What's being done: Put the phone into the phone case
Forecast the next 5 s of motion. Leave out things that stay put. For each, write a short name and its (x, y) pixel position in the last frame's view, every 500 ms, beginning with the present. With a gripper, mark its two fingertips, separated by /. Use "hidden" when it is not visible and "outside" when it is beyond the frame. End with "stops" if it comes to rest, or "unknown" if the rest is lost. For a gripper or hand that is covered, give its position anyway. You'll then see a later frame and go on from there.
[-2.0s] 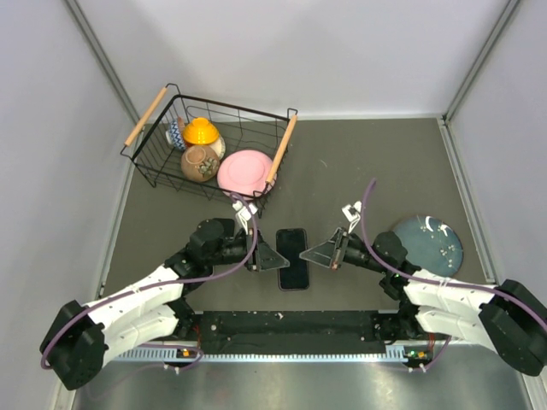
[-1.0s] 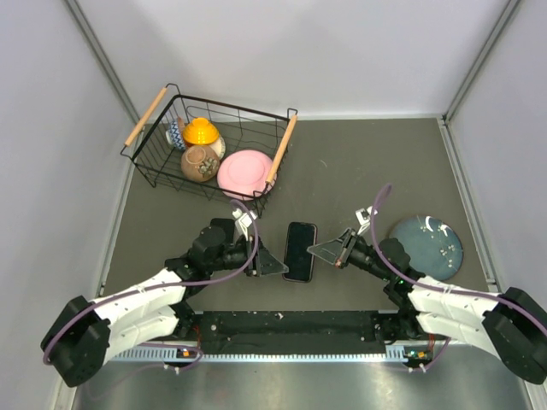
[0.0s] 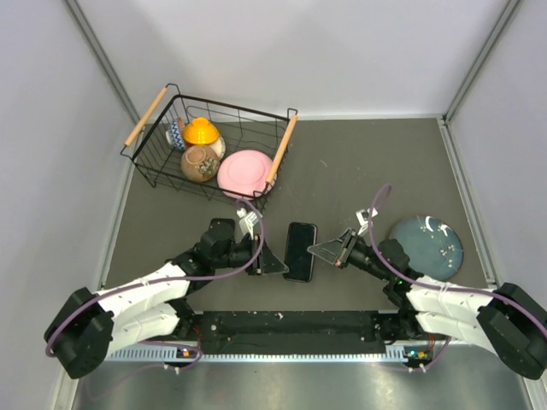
black phone in dark case: (300, 252) (314, 242) (322, 237) stops
black phone case: (221, 241) (221, 241) (221, 241) (221, 241) (221, 241) (225, 241) (236, 246) (250, 257) (268, 266) (276, 262) (283, 248)
robot's left gripper: (284, 268)/(287, 268) (256, 256)/(274, 255) (216, 247)/(239, 238) (197, 250)/(221, 235) (202, 251)/(227, 242) (213, 253)/(239, 248) (219, 253)/(242, 250) (237, 268)/(259, 268) (255, 277)/(274, 281) (261, 276)/(278, 282) (248, 263)/(273, 267)
robot's right gripper: (309, 248)/(309, 248) (325, 231)/(325, 231) (328, 232)/(330, 233) (322, 222)/(341, 228) (326, 219)/(345, 222) (326, 221)/(345, 224) (328, 223)/(347, 224) (320, 238)/(334, 238) (295, 241)/(305, 243) (282, 246)/(285, 247) (288, 232)/(288, 232)

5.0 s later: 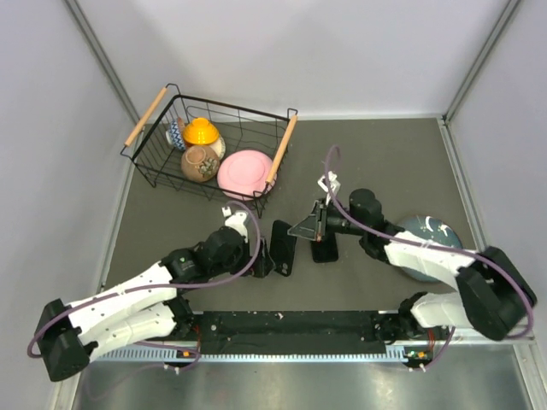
black phone case: (283, 248) (290, 243) (282, 257) (275, 270) stops
silver-edged phone: hidden (189, 268) (189, 268) (189, 268) (189, 268) (189, 268) (189, 268) (190, 268) (194, 271) (202, 273) (222, 268)
robot's left gripper: (247, 261)/(272, 265) (211, 242)/(239, 234) (181, 254)/(202, 231) (182, 273)/(194, 245) (184, 283)/(194, 255) (184, 287)/(192, 261) (184, 284)/(191, 258) (187, 280)/(192, 258) (188, 280)/(198, 261) (191, 280)/(205, 262) (214, 268)/(228, 255)
robot's right gripper: (289, 231)/(289, 231) (295, 237)/(295, 237) (279, 278)/(279, 277) (283, 292)/(282, 286) (290, 304)/(284, 274) (275, 277)/(286, 246) (272, 282)/(286, 254) (284, 265)/(303, 240) (292, 246)/(317, 228) (289, 241)/(314, 229) (255, 266)/(266, 259)

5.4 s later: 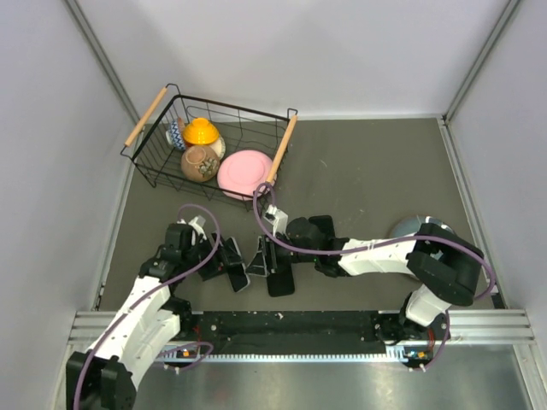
silver-edged phone: (236, 264) (243, 265) (244, 263) (257, 259) (276, 260) (281, 265) (276, 267) stops
robot's left gripper: (227, 269)/(242, 260) (234, 269)/(249, 261) (237, 268)/(251, 259) (235, 249)/(252, 243) (246, 251)/(246, 251) (250, 265)/(250, 265) (252, 272)/(252, 272) (258, 278)/(258, 278) (263, 279)/(263, 279) (259, 271)/(259, 271) (250, 266)/(258, 264)
robot's right gripper: (246, 270)/(254, 266) (245, 270)/(254, 267) (252, 270)/(252, 270) (263, 263)/(263, 263) (290, 271)/(290, 271) (287, 272)/(287, 272) (283, 273)/(283, 273) (279, 272)/(279, 272) (281, 272)/(281, 272) (281, 267)/(289, 269) (277, 267)/(294, 266)

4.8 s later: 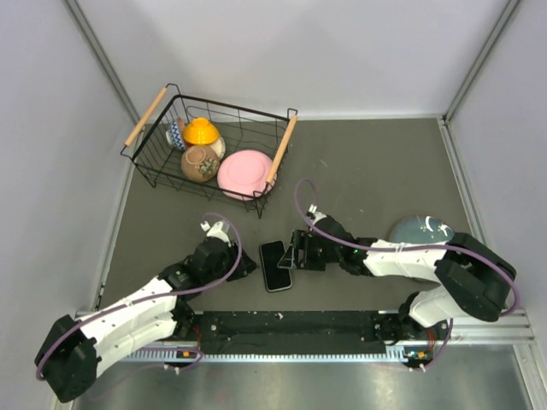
robot's left gripper: (250, 267)/(257, 265) (249, 266)/(258, 263) (255, 264)/(264, 261) (259, 264)/(265, 262) (262, 268)/(265, 267) (260, 273)/(262, 272) stops
robot's right gripper: (280, 265)/(296, 266) (272, 269)/(289, 266) (269, 267)/(284, 265) (272, 260)/(285, 262) (275, 259)/(286, 262) (275, 258)/(282, 262) (276, 267)/(280, 270) stops

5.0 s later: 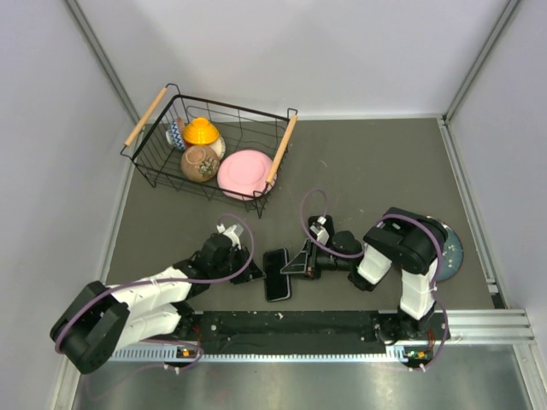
black phone case: (277, 275) (275, 269) (273, 263) (274, 262) (275, 262) (276, 259) (278, 254) (279, 260) (280, 269) (281, 273) (281, 267)
silver-edged phone: (276, 275) (274, 269) (273, 263) (274, 262) (275, 262) (276, 259) (278, 254) (279, 260) (280, 269) (281, 273) (281, 267)
robot's left gripper: (263, 275)/(264, 275) (258, 275)/(267, 273) (256, 262)/(267, 262) (267, 265)/(272, 265) (274, 266)/(274, 265) (273, 262)/(273, 262) (274, 256)/(275, 255) (276, 267)/(276, 267) (277, 274)/(277, 275) (278, 273)/(278, 274) (277, 269)/(277, 269)
robot's right gripper: (281, 271)/(282, 273) (281, 269)/(281, 269) (279, 261)/(279, 261) (279, 260)/(279, 260) (282, 264)/(283, 266) (283, 282)/(284, 283) (285, 278)/(285, 278) (290, 257)/(296, 250) (290, 253)/(297, 246) (295, 249)/(295, 249) (291, 257)/(294, 252)

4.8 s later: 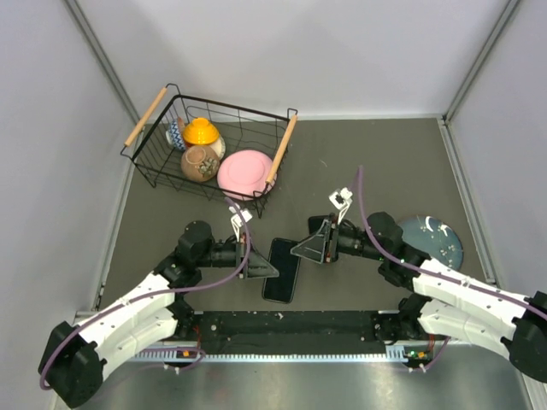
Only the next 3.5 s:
black phone case: (281, 271) (281, 265) (282, 264) (287, 258) (286, 250) stops
silver-edged phone: (281, 271) (281, 265) (282, 264) (287, 258) (286, 250) stops
robot's left gripper: (278, 271)/(278, 271) (277, 266)/(278, 266) (274, 264)/(276, 265) (246, 247)/(264, 252) (233, 244)/(253, 249) (228, 243)/(250, 247) (227, 242)/(249, 246) (224, 233)/(246, 238)
robot's right gripper: (291, 250)/(294, 246) (288, 260)/(289, 259) (287, 259)/(287, 259) (298, 257)/(298, 257) (290, 245)/(290, 245) (291, 242)/(294, 242) (294, 234)/(300, 233) (311, 228)/(330, 220)

